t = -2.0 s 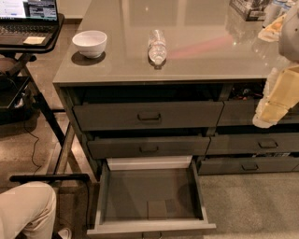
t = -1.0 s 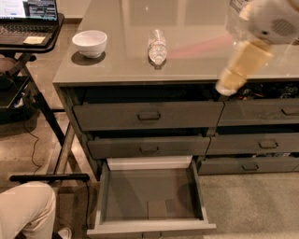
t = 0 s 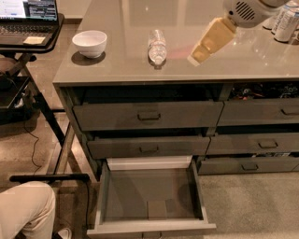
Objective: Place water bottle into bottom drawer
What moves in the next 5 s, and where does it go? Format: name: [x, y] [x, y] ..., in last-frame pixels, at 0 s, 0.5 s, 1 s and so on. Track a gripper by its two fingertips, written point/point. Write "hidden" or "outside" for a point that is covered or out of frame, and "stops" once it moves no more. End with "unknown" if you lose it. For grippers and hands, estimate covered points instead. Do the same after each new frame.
robot gripper with yellow fingers: [192, 62]/[225, 7] [174, 62]/[210, 13] [153, 63]/[195, 22] [152, 57]/[194, 25] [151, 50]/[195, 27] [146, 49]/[192, 29] [131, 45]/[185, 36] [127, 40]/[179, 37] [128, 38]/[178, 40] [129, 42]/[178, 47] [137, 46]/[173, 49]

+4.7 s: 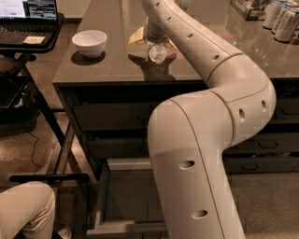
robot gripper with yellow fingers: [129, 44]/[178, 49] [141, 46]/[171, 49] [145, 47]/[168, 48] [145, 46]/[165, 47] [144, 46]/[164, 47] [143, 47]/[164, 48] [142, 48]/[164, 49] [139, 49]/[165, 50] [133, 51]/[169, 50] [130, 52]/[170, 50] [136, 51]/[165, 50]

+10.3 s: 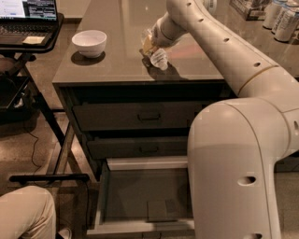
clear plastic water bottle: [154, 49] [155, 52] [157, 56] [157, 58] [155, 59] [154, 59] [154, 60] [154, 68] [153, 72] [153, 74] [151, 79]
robot gripper with yellow fingers: [144, 52]/[162, 47] [145, 56]/[163, 50] [146, 60]/[163, 53] [145, 62]/[163, 55] [144, 63]/[162, 56] [143, 63]/[161, 56] [143, 63]/[160, 56] [142, 72]/[160, 64] [142, 75]/[160, 68] [142, 77]/[159, 70] [141, 83]/[157, 75]

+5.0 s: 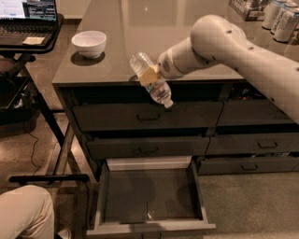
clear plastic water bottle: [151, 79] [150, 81] [150, 84] [150, 86] [148, 91] [147, 92] [148, 97] [147, 98] [148, 99] [148, 101] [148, 104]
robot gripper with yellow fingers: [141, 83]/[157, 75] [140, 85]/[157, 77] [140, 88]/[157, 80] [139, 90]/[156, 81] [138, 96]/[154, 86] [136, 97]/[153, 88] [137, 102]/[154, 93] [137, 103]/[154, 94] [138, 105]/[154, 95] [138, 106]/[155, 97] [137, 109]/[154, 100]

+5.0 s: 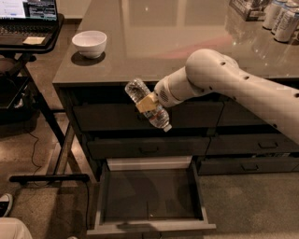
clear plastic water bottle: [148, 104] [147, 106] [148, 119] [148, 122] [147, 124] [147, 127] [147, 129] [144, 138] [141, 146] [139, 153] [139, 156]
robot gripper with yellow fingers: [137, 109]/[154, 100] [137, 112]/[154, 102] [138, 124]/[154, 115] [138, 127]/[154, 118] [138, 129]/[153, 120] [138, 131]/[153, 123] [138, 134]/[153, 125] [135, 143]/[150, 134] [132, 151]/[147, 142] [130, 158]/[145, 149] [131, 161]/[145, 152]

